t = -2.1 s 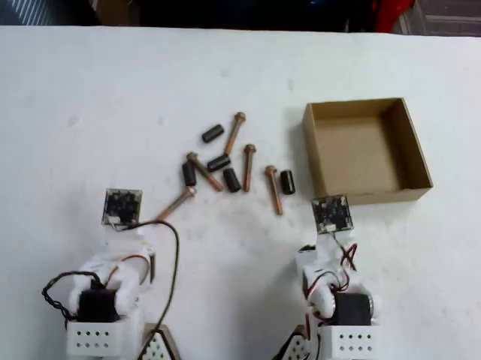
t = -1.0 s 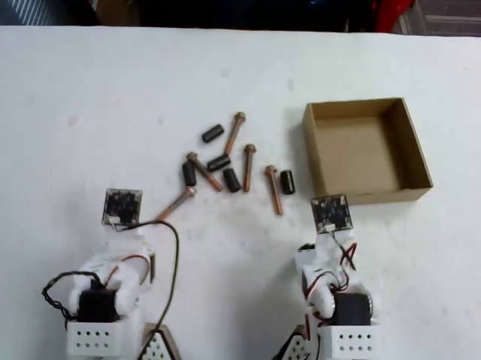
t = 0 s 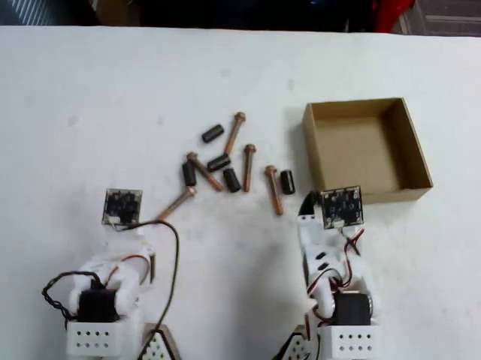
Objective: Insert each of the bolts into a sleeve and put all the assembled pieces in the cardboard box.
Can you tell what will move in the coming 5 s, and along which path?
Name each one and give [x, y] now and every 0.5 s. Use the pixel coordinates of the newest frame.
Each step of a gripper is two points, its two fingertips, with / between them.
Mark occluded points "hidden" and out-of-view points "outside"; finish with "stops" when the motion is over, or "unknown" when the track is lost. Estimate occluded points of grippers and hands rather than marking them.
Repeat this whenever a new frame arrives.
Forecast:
black sleeve: [287, 182] [287, 182] [287, 182] [287, 182] [287, 182] [287, 182] [287, 182] [290, 182] [294, 173] hidden hidden
right gripper: [312, 192]/[318, 192] [334, 196]/[341, 196] [346, 195]/[354, 195] [334, 189]/[347, 186] [303, 179]/[321, 175] [287, 180]/[306, 177] [282, 184]/[300, 182] [284, 184]/[297, 182] [288, 174]/[301, 172] [293, 165]/[307, 162] [288, 172]/[303, 169]

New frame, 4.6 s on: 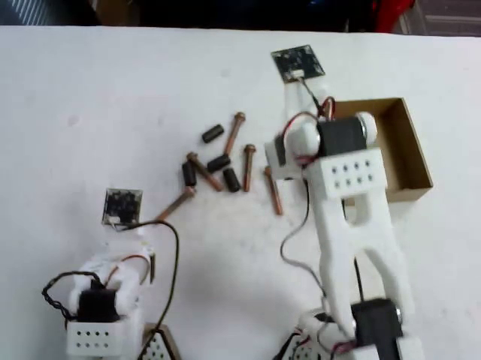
left gripper: [138, 246]/[144, 248] [138, 246]/[144, 248] [138, 246]/[144, 248] [138, 246]/[144, 248] [138, 246]/[144, 248] [138, 246]/[144, 248] [134, 239]/[140, 241] [117, 205]/[122, 207] [112, 185]/[117, 188] [138, 181]/[144, 185] [154, 181]/[162, 189]
right gripper: [294, 163]/[308, 160] [287, 175]/[301, 171] [279, 187]/[294, 183] [274, 194]/[289, 189] [271, 192]/[286, 188] [268, 192]/[283, 187] [264, 195]/[280, 189] stops

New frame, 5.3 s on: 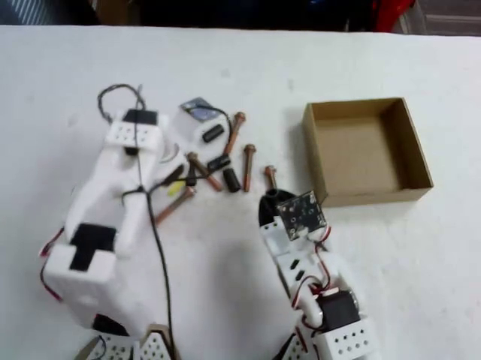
black sleeve: [272, 197] [272, 197] [271, 197] [270, 198] [265, 197] [245, 193] [232, 191] stops
copper bolt: [174, 205] [174, 205] [174, 205] [174, 205] [176, 207] hidden [177, 156] [197, 141] [202, 139] [216, 151] [221, 156]
left gripper: [160, 183]/[171, 193] [172, 192]/[183, 204] [174, 196]/[183, 208] [176, 197]/[183, 206] [177, 195]/[183, 203] [176, 168]/[182, 174] [184, 143]/[191, 149] [200, 131]/[209, 137] [201, 130]/[215, 135] [213, 142]/[231, 145] [218, 147]/[238, 150]
right gripper: [264, 196]/[280, 191] [264, 196]/[280, 191] [263, 197]/[279, 191] [262, 197]/[277, 191] [256, 196]/[272, 189] [235, 188]/[251, 181] [222, 188]/[238, 179] stops

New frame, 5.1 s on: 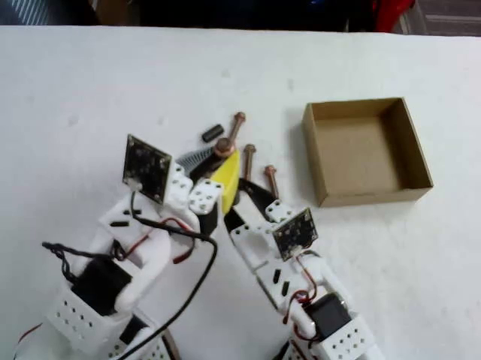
black sleeve: [232, 191] [232, 191] [232, 194] [231, 194] [231, 194] hidden hidden hidden hidden hidden [274, 185]
copper bolt: [221, 156] [222, 159] [222, 161] [224, 162] [226, 163] [229, 178] [229, 184] [229, 185] [230, 187] [236, 188] [269, 187]
left gripper: [218, 147]/[238, 151] [219, 150]/[238, 154] [219, 152]/[238, 156] [220, 152]/[238, 156] [221, 153]/[239, 157] [224, 169]/[240, 174] [224, 174]/[240, 180] [224, 173]/[241, 180] [225, 166]/[249, 179] [217, 151]/[241, 169] [165, 125]/[178, 130]
right gripper: [222, 189]/[239, 179] [222, 189]/[239, 179] [221, 191]/[238, 181] [221, 191]/[238, 182] [221, 191]/[238, 182] [221, 191]/[238, 182] [220, 192]/[238, 183] [221, 192]/[238, 183] [222, 191]/[239, 182] [227, 190]/[245, 181] [258, 180]/[276, 174]

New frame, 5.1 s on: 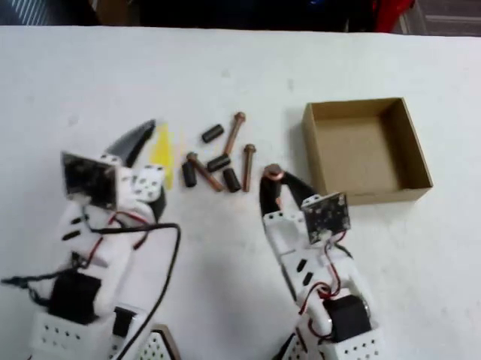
black sleeve: [274, 185] [301, 174] hidden hidden hidden hidden hidden [327, 140] [322, 142] hidden hidden
copper bolt: [275, 187] [302, 174] [335, 140] [353, 129] [348, 152] [338, 146] [330, 146] [329, 148] [324, 149] hidden hidden
left gripper: [155, 120]/[165, 122] [106, 143]/[110, 145] [109, 182]/[115, 184] [114, 205]/[120, 206] [123, 203]/[129, 204] [127, 209]/[133, 210] [130, 214]/[137, 215] stops
right gripper: [265, 178]/[283, 173] [292, 166]/[311, 163] [327, 137]/[344, 135] [347, 127]/[362, 125] [343, 145]/[356, 141] [331, 141]/[345, 136] [326, 134]/[342, 129] [332, 120]/[352, 115] [322, 112]/[343, 106] [304, 116]/[325, 109] [298, 146]/[318, 139]

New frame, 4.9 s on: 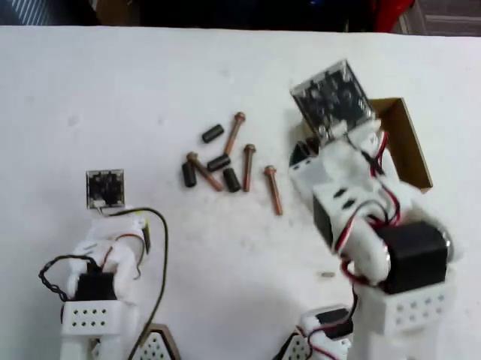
black sleeve: [232, 180] [232, 180] [232, 180] [232, 180] [232, 180] [232, 180] [232, 180] [231, 183] [231, 183] [238, 170] hidden
right gripper: [299, 142]/[319, 136] [292, 159]/[312, 152] [285, 165]/[304, 157] [271, 161]/[288, 155] [259, 166]/[276, 159] [236, 172]/[253, 164] [224, 179]/[240, 171] [223, 184]/[237, 178] [225, 185]/[237, 180] [232, 171]/[244, 167] [240, 140]/[253, 135]

